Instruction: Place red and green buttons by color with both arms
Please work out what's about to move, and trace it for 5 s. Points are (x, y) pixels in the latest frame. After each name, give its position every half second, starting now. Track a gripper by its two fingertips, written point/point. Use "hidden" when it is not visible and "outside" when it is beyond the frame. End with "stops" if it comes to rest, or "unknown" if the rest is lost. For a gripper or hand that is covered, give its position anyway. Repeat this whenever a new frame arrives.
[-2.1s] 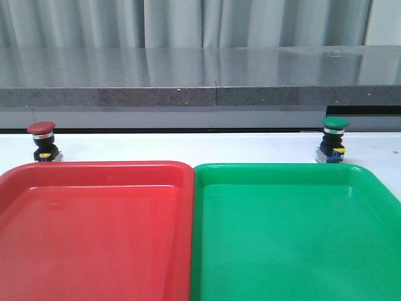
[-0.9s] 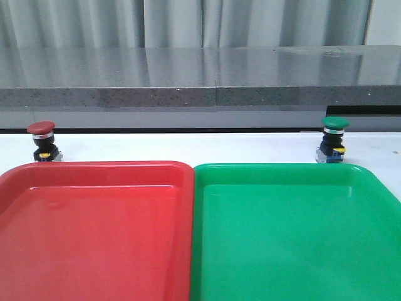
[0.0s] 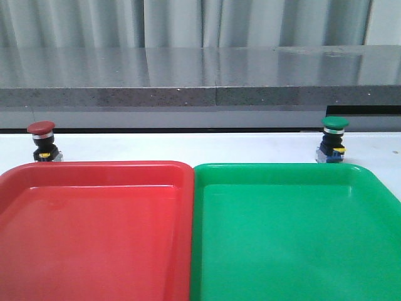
red push button: (45, 143) (45, 143) (45, 143) (45, 143) (44, 128) (38, 116) (15, 135) (51, 215) (51, 227) stops
robot's left gripper: outside outside/(41, 88) (43, 135)/(82, 129) (60, 166)/(97, 160) (69, 166)/(89, 163) (59, 120)/(79, 117) (44, 159)/(70, 154) (79, 239)/(107, 235) (82, 265)/(115, 262) (74, 229)/(119, 222) (50, 121)/(52, 120)

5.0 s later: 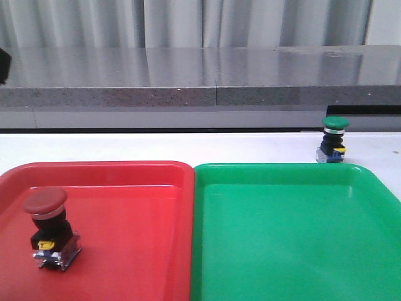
robot's left gripper: (50, 121)/(52, 120) outside outside outside stops
robot's right gripper: outside outside outside outside outside outside outside outside outside (379, 54)/outside (321, 112)/(364, 113)

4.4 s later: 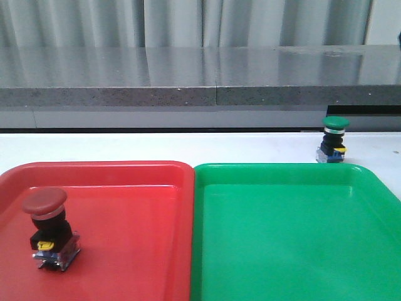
green push button: (333, 140) (333, 140) (333, 140) (333, 140) (301, 168) (270, 196) (276, 209) (279, 217) stops
robot's right gripper: outside (328, 103)/(373, 105) (308, 136)/(347, 136) (318, 137)/(340, 137) (296, 86)/(323, 87) (248, 187)/(279, 188) (253, 210)/(292, 210) (264, 138)/(315, 142) outside outside outside

